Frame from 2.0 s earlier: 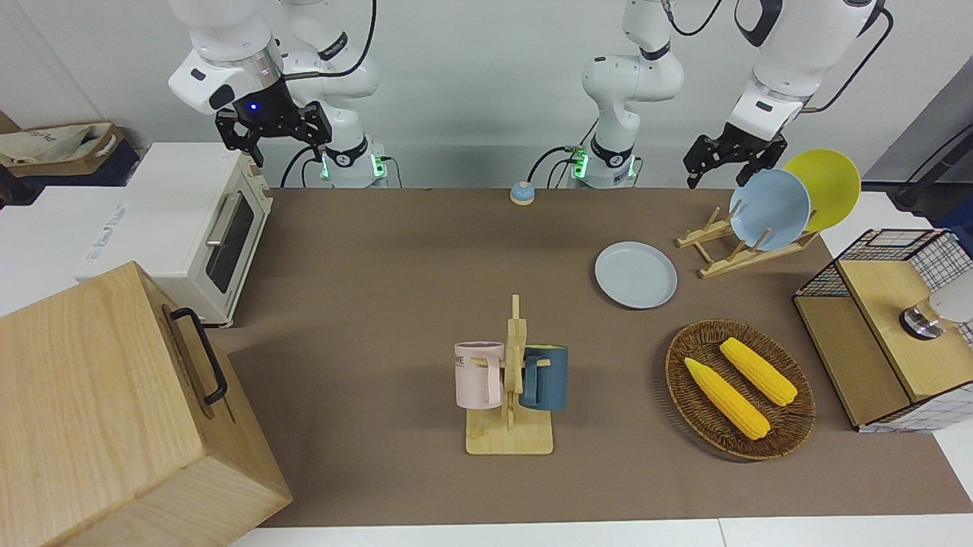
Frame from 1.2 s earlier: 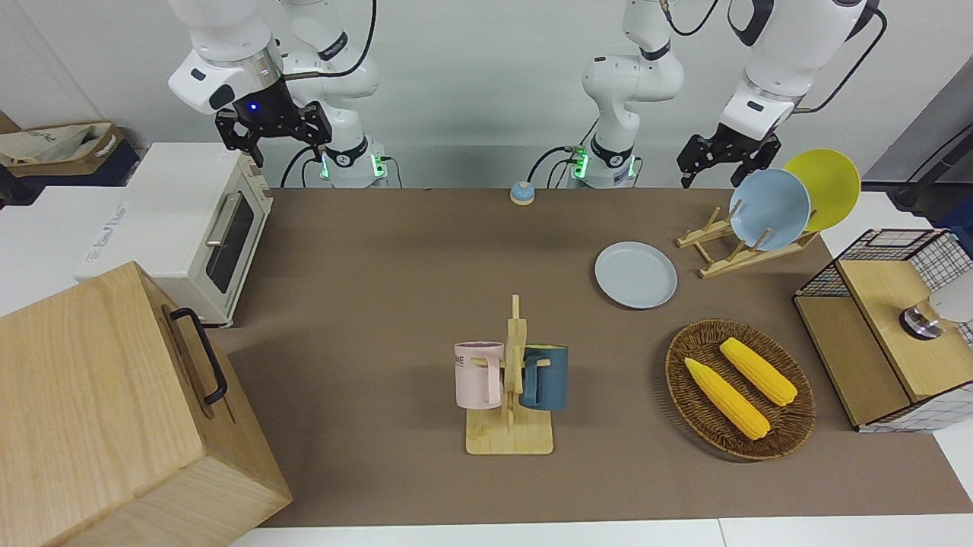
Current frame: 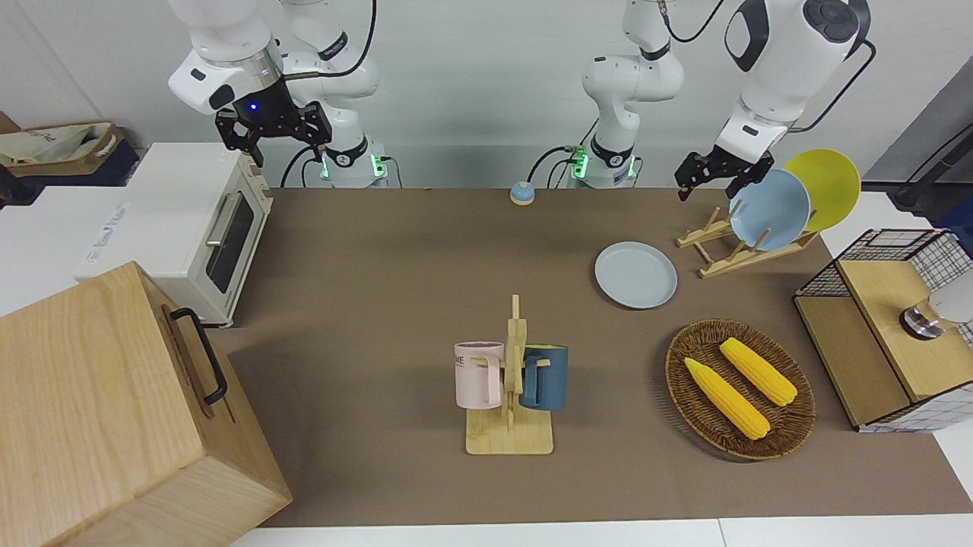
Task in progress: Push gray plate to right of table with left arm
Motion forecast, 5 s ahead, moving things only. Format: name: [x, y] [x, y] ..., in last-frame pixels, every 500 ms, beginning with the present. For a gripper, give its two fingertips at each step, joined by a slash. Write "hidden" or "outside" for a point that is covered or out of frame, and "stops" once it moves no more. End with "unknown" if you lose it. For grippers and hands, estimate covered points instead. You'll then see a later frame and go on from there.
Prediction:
right gripper: [683, 201]/[730, 198] [675, 221]/[720, 217] [676, 237]/[719, 233] [673, 248]/[714, 244] [667, 253]/[707, 250] [656, 260]/[694, 259] [650, 267]/[688, 266] [653, 271]/[680, 270] [661, 272]/[666, 272] [655, 273]/[659, 273] [648, 273]/[653, 273]

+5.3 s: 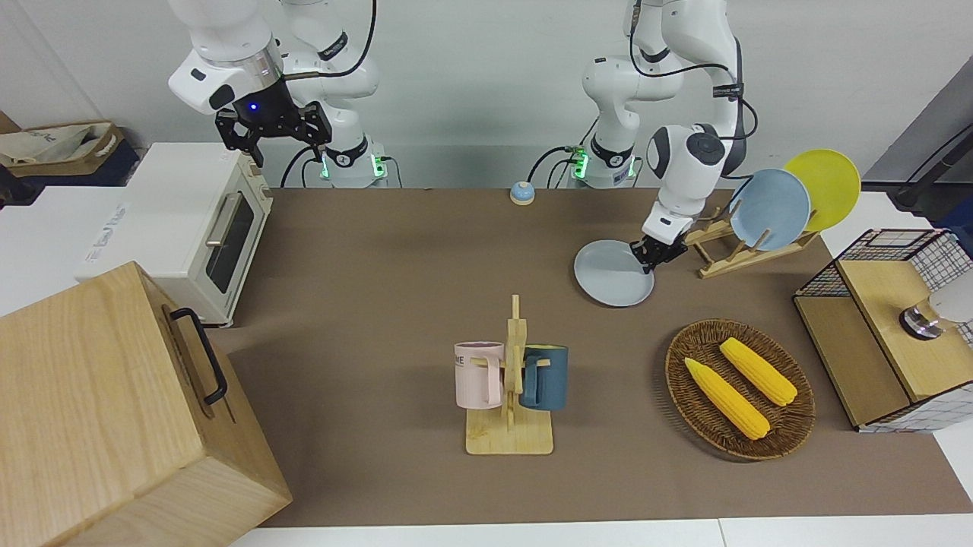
gray plate: [614, 273] [602, 272] [569, 271] [526, 271] [490, 268] [460, 264] [431, 259] [410, 258] [395, 259] stops
right gripper: [645, 273]/[649, 273] [631, 273]/[635, 273] [599, 272]/[603, 272] [557, 270]/[562, 270] [523, 266]/[527, 266] [493, 261]/[497, 261] [464, 257]/[467, 257] [444, 255]/[447, 255] [429, 256]/[432, 256] [421, 258]/[428, 257] [418, 260]/[441, 257]

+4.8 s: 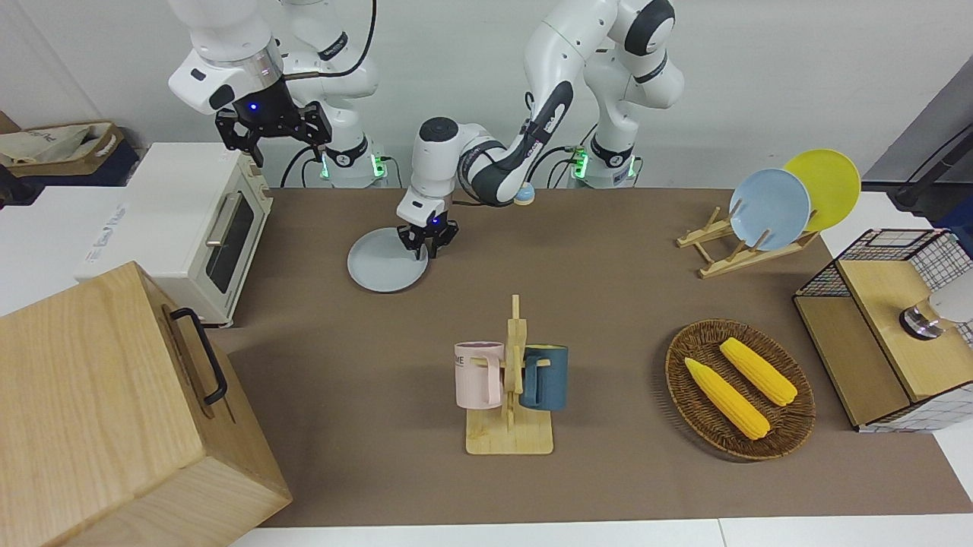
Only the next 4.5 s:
right gripper: [418, 260]/[433, 258] [417, 261]/[453, 255] [438, 263]/[479, 257] [508, 244]/[552, 240] [564, 231]/[611, 229] [605, 220]/[652, 219] [640, 209]/[686, 210] [661, 203]/[709, 204] [682, 196]/[733, 198] [693, 193]/[745, 195]

